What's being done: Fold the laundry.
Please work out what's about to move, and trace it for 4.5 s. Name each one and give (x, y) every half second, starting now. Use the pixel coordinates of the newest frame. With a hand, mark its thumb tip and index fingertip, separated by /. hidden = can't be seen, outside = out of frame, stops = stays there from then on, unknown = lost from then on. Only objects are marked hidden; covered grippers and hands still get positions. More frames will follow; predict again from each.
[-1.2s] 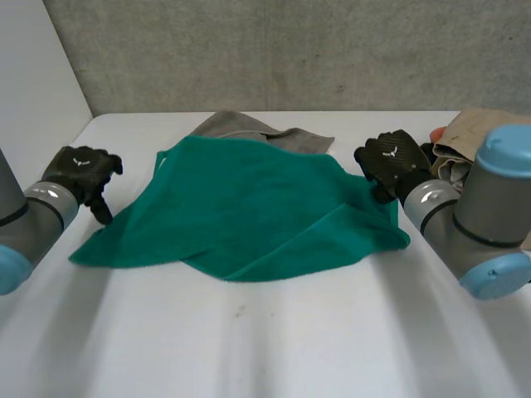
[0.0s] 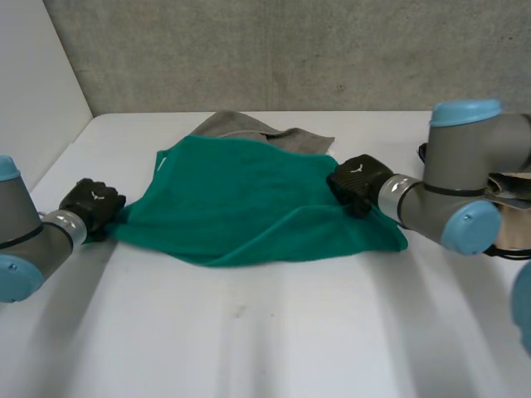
green towel: (249, 204) (274, 157) (271, 135) (258, 153) (275, 193) (278, 198) (274, 193) (266, 234) (269, 236) (273, 230)
left black-gloved robot hand: (105, 235)/(119, 216) (71, 148)/(82, 127) (83, 49)/(92, 36) (105, 105)/(112, 91) (123, 158)/(131, 140) (119, 167)/(126, 151) (115, 166)/(120, 152) (88, 275)/(109, 255) (108, 240)/(126, 222) (129, 193)/(140, 178)
right black-gloved robot hand: (353, 213)/(340, 201) (446, 134)/(432, 115) (441, 76)/(431, 56) (402, 183)/(389, 163) (405, 224)/(380, 180) (399, 272)/(376, 220) (395, 261)/(382, 234) (441, 306)/(414, 282) (426, 249)/(406, 228) (406, 197)/(395, 178)

